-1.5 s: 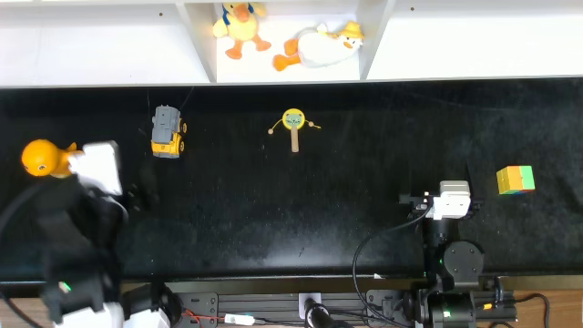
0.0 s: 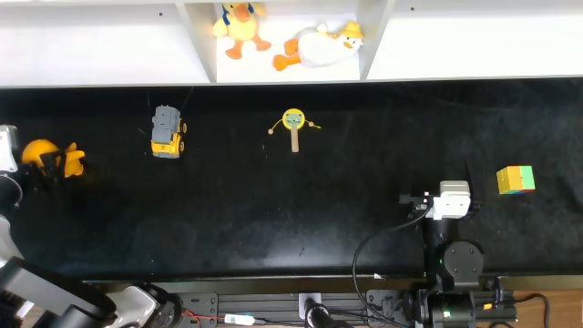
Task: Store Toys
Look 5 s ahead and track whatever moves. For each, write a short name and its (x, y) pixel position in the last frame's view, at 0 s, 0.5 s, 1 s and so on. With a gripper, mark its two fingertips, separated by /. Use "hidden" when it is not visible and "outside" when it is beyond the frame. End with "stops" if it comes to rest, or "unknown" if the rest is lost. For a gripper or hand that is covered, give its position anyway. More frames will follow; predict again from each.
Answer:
orange dinosaur toy: (52, 159) (53, 154) (44, 123) (38, 87) (44, 72) (49, 60) (51, 55) stops
robot's left gripper: (17, 161)/(62, 154) (37, 160)/(53, 157) (43, 142)/(50, 140) (33, 82)/(41, 80) (32, 66)/(41, 63) (43, 63)/(52, 60) (43, 58)/(56, 53) (32, 65)/(75, 48) (44, 107)/(90, 89) (136, 137)/(179, 131) (147, 142)/(189, 139)

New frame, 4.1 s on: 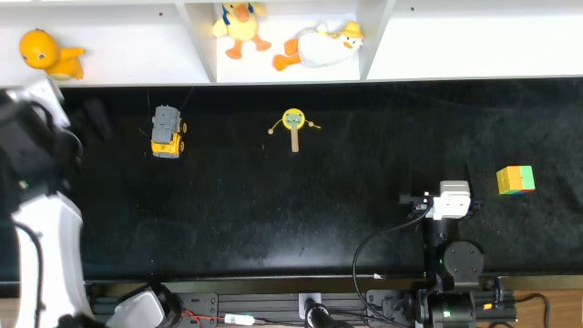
yellow and grey toy truck: (168, 132) (168, 132) (167, 133) (166, 133) (160, 130) (160, 91) (159, 52) (159, 43) stops
robot's left gripper: (59, 124)/(103, 106) (138, 139)/(180, 133) (150, 142)/(189, 139) (157, 140)/(180, 139) (145, 140)/(170, 140) (142, 106)/(167, 106) (144, 58)/(168, 58) (128, 74)/(174, 73) (114, 154)/(164, 149) (121, 171)/(171, 168) (122, 170)/(172, 168)

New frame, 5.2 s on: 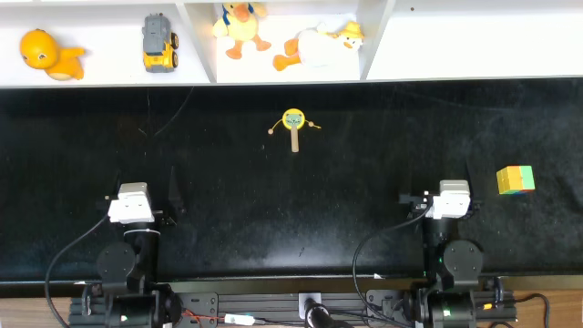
yellow rattle drum: (293, 126) (293, 126) (293, 126) hidden hidden hidden hidden hidden hidden (409, 55) (409, 55)
robot's right gripper: (412, 163)/(465, 162) (353, 155)/(401, 152) (281, 133)/(324, 134) (282, 148)/(321, 149) (305, 145)/(308, 145) (341, 163)/(345, 164) (416, 151)/(421, 151) (410, 71)/(414, 70) (403, 70)/(418, 68) (405, 171)/(457, 169) (404, 189)/(455, 187)

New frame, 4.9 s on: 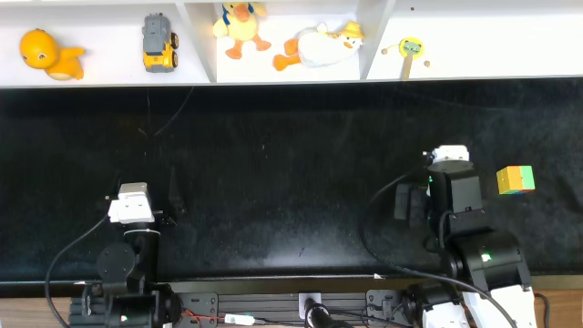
multicoloured puzzle cube: (516, 179) (516, 179) (516, 179) (516, 179) (511, 176) (513, 156) (515, 86) (492, 48) stops
robot's right gripper: (408, 192)/(461, 190) (443, 175)/(491, 187) (494, 186)/(546, 192) (493, 187)/(539, 187) (498, 180)/(522, 180) (499, 157)/(525, 159) (503, 85)/(528, 87) (476, 48)/(521, 50) (462, 107)/(510, 111) (409, 169)/(455, 170) (408, 164)/(458, 163)

